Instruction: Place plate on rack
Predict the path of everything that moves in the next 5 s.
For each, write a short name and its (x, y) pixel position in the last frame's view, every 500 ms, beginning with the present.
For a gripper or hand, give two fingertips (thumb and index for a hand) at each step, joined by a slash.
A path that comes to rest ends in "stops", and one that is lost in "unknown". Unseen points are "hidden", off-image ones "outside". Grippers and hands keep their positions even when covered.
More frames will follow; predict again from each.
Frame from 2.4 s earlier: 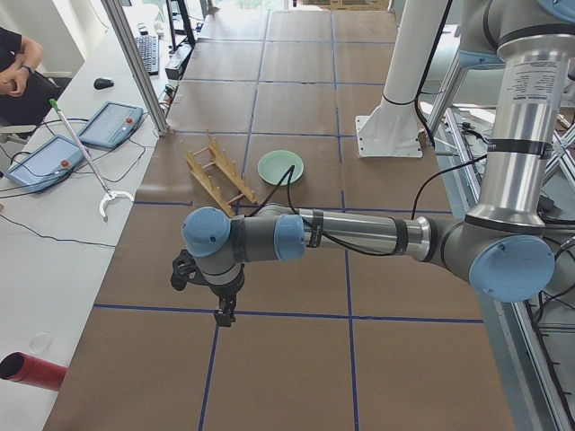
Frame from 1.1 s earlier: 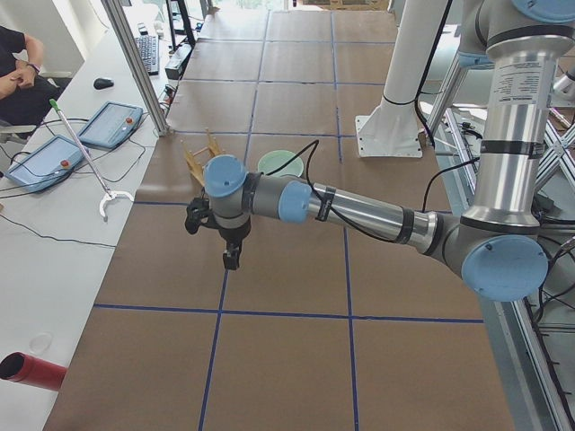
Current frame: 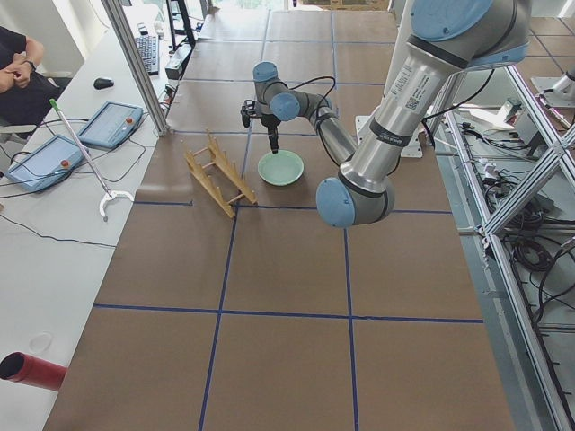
light green plate: (280, 167) (280, 167) (281, 167) (283, 166) (261, 137) (237, 116) (209, 108) (192, 111) (189, 120) (189, 124) (189, 126)
robot gripper: (275, 154)/(274, 150) (281, 157)/(280, 152) (283, 159)/(283, 154) (284, 155)/(283, 153) (263, 122)/(264, 119) (241, 100)/(242, 97) (218, 97)/(217, 93) (203, 101)/(201, 97) (199, 109)/(197, 105) (199, 112)/(197, 108) (198, 114)/(196, 110)
human hand on the left: (16, 73)/(23, 76) (17, 63)/(25, 63) (16, 61)/(25, 62) (16, 62)/(24, 65) (16, 64)/(23, 67) (15, 65)/(23, 69) (16, 65)/(24, 69) (16, 65)/(24, 69) (16, 65)/(24, 70) (15, 67)/(23, 71) (14, 72)/(20, 77)

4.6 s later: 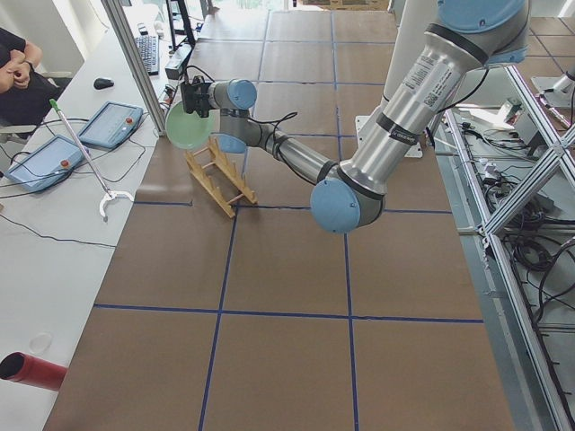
light green plate: (189, 125) (189, 126) (194, 131) (196, 135) (198, 138) stops
robot gripper: (199, 112)/(197, 109) (198, 114)/(196, 110) (203, 120)/(201, 116) (206, 125)/(204, 120) (209, 130)/(206, 124) (206, 153)/(203, 147) (193, 205)/(193, 199) (181, 256)/(183, 250) (182, 292)/(186, 285) (203, 304)/(207, 298) (224, 316)/(228, 311)
human hand on the left: (15, 67)/(22, 72) (14, 73)/(19, 78) outside outside outside (22, 90)/(30, 93) outside outside outside outside outside
human hand on the right: (12, 70)/(14, 84) (11, 70)/(14, 85) (2, 77)/(2, 92) (9, 83)/(8, 96) (17, 90)/(13, 100) (22, 93)/(17, 102) outside outside outside outside outside

